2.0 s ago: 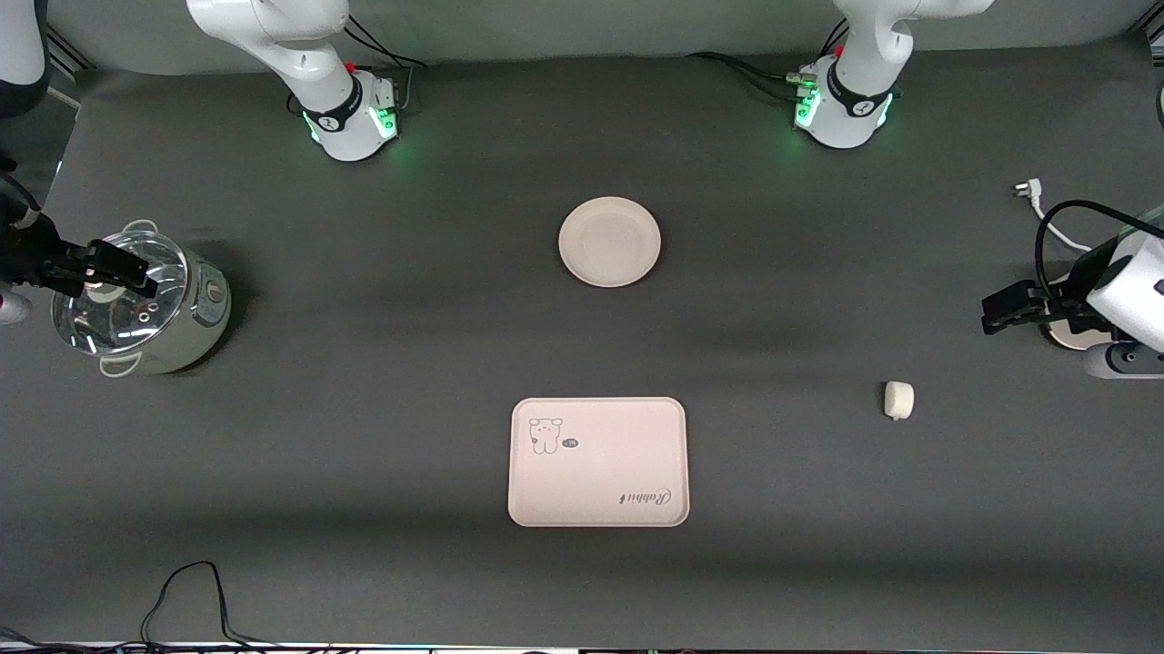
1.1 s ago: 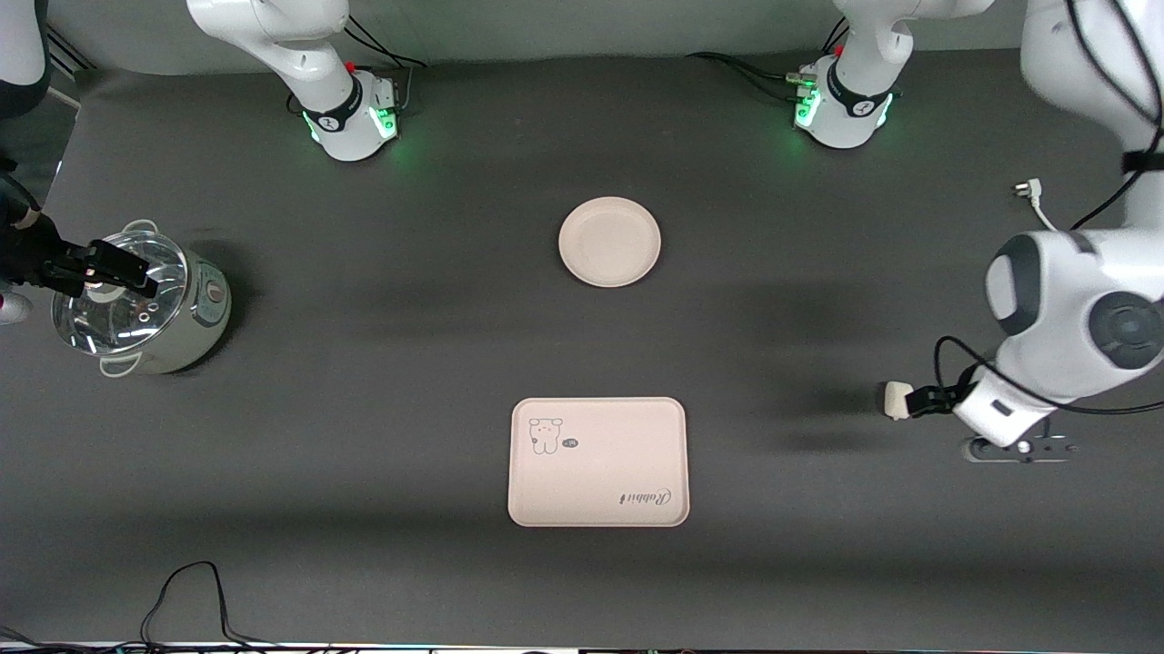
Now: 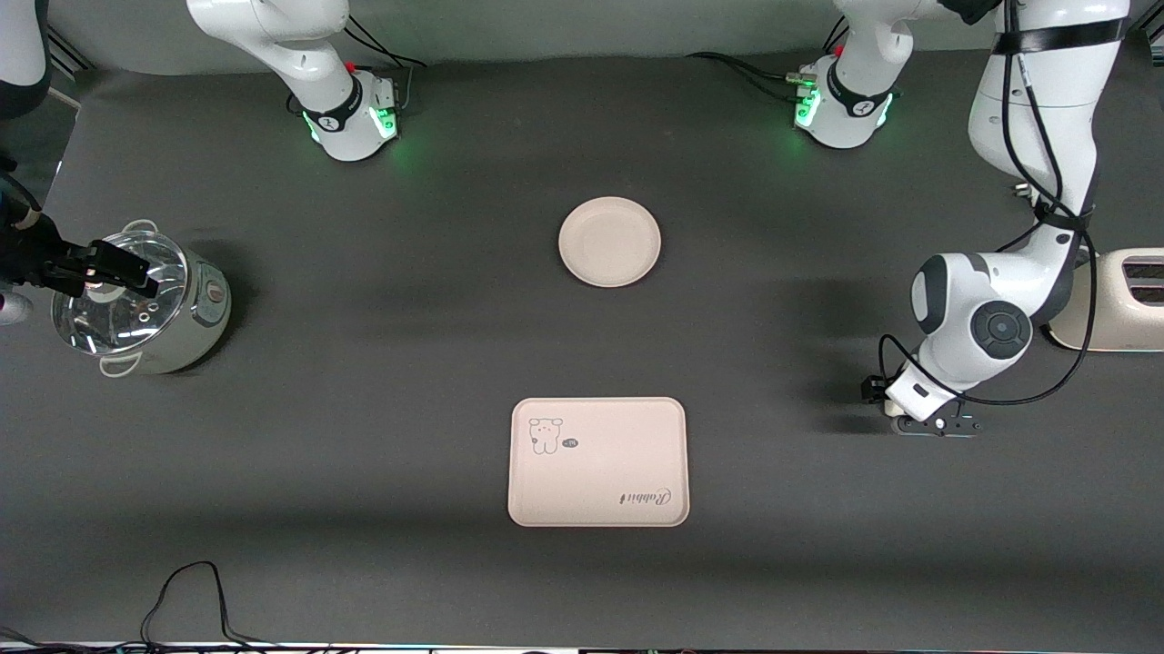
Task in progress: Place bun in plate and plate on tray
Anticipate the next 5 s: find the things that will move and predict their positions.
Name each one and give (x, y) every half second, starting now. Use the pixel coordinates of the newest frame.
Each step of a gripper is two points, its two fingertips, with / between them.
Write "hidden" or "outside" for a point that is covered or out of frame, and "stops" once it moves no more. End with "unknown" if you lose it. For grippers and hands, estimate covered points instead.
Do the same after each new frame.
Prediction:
robot's left gripper: (872, 400)/(914, 401) (887, 403)/(897, 404) (761, 310)/(767, 310) (619, 237)/(624, 237) (604, 235)/(608, 235) (591, 235)/(606, 234) (577, 235)/(621, 230) (574, 237)/(618, 232) (573, 251)/(618, 246) (596, 318)/(647, 315) (686, 381)/(743, 383)
robot's right gripper: (84, 291)/(152, 291) (84, 291)/(152, 291) (84, 291)/(152, 291) (84, 291)/(152, 291) (86, 291)/(154, 291) (87, 291)/(154, 291) (87, 291)/(154, 291) (87, 291)/(154, 291) (87, 291)/(154, 291) (100, 291)/(169, 289) (199, 272)/(268, 269)

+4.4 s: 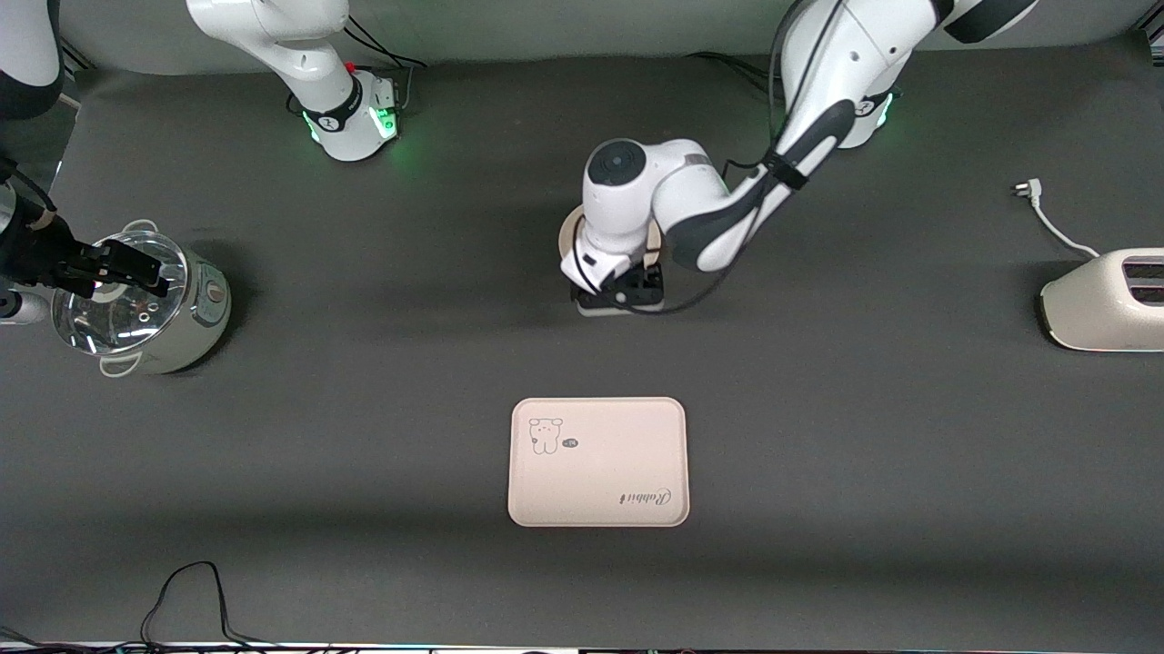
robot's left gripper: (591, 308)/(641, 304) (668, 375)/(725, 376) (864, 411)/(931, 410) (971, 372)/(1051, 366) (1013, 352)/(1098, 343) (1021, 344)/(1106, 335) (1019, 337)/(1101, 329) (1032, 336)/(1114, 327) (1033, 324)/(1111, 316) (1054, 327)/(1132, 320) (1048, 327)/(1126, 321)
robot's right gripper: (96, 291)/(164, 290) (178, 277)/(246, 274) (350, 215)/(418, 213) (476, 149)/(541, 144) (506, 177)/(565, 171) (521, 216)/(570, 210) (538, 236)/(583, 232) (539, 244)/(581, 243) (544, 240)/(583, 238) (556, 242)/(574, 241) (563, 242)/(567, 242)

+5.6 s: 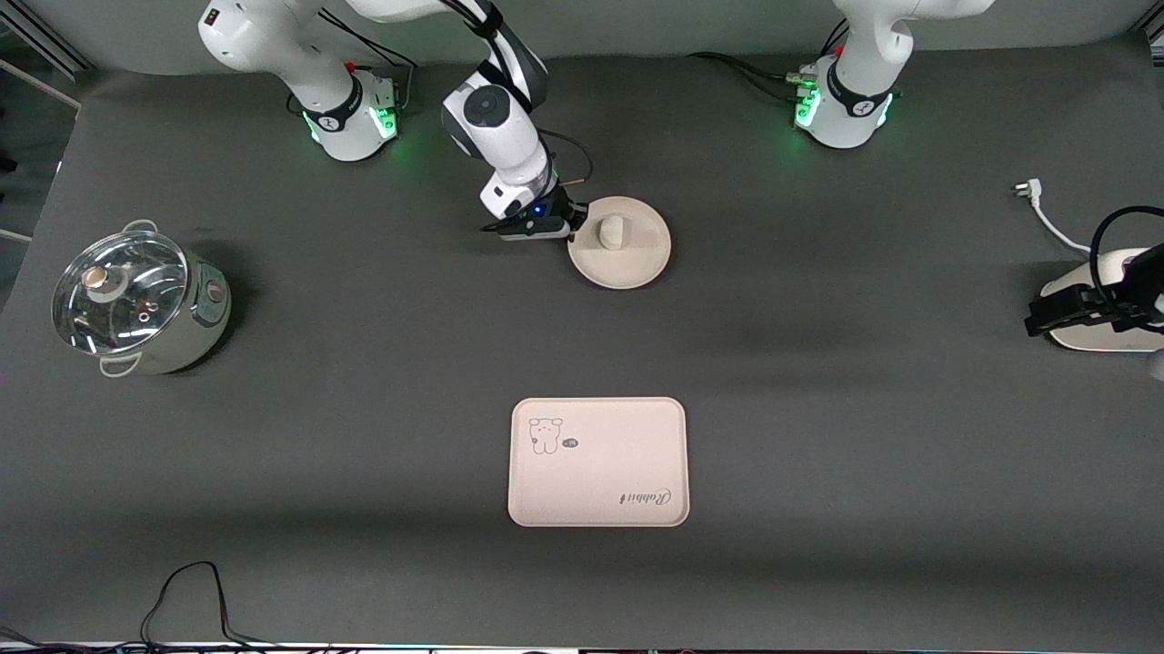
small white bun: (613, 231) (612, 212) (593, 234) (607, 331) (609, 408) (602, 439) (601, 448) stops
round beige plate: (618, 242) (620, 223) (604, 247) (617, 345) (618, 422) (610, 455) (607, 464) stops
robot's left gripper: (1032, 329)/(1111, 325) (1018, 328)/(1097, 325) (1015, 327)/(1093, 325) stops
robot's right gripper: (569, 238)/(571, 238) (567, 213)/(569, 213) (546, 249)/(548, 249) (560, 346)/(563, 346) (561, 425)/(563, 425) (548, 450)/(550, 450) (552, 451)/(555, 451) (537, 452)/(567, 457) (481, 423)/(531, 432) (277, 347)/(335, 347) (114, 285)/(184, 272)

